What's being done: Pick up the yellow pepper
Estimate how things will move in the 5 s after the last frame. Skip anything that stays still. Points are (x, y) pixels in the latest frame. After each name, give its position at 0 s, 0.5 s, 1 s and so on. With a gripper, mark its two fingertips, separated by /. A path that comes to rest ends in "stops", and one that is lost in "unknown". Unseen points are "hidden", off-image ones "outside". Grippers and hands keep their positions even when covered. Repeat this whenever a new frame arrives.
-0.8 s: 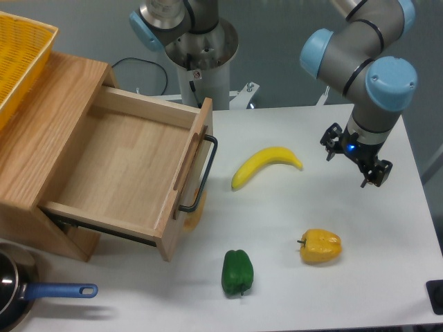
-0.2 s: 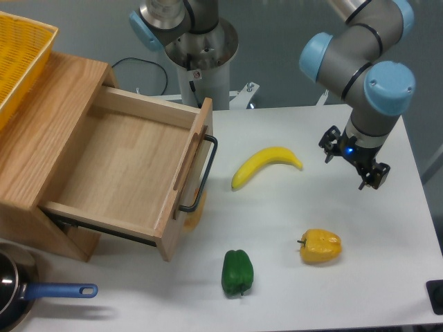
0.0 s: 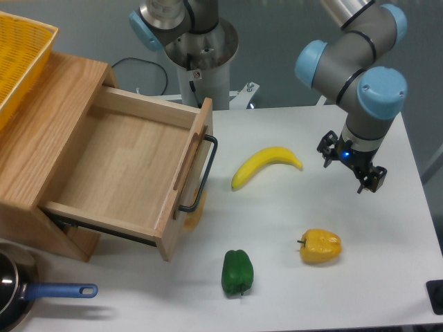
yellow bell pepper: (320, 246) (320, 246) (320, 246) (320, 246) (320, 246) (320, 246) (320, 246) (319, 246) (332, 231) (347, 203) (358, 180)
gripper: (360, 189)/(329, 166) (355, 195)/(324, 173) (341, 223)/(312, 197) (340, 242)/(320, 211) (334, 259)/(321, 225) (327, 262)/(315, 228) (322, 258)/(314, 234) (322, 256)/(314, 236) (340, 244)/(329, 224) (356, 212)/(341, 193) (370, 186)/(352, 168)

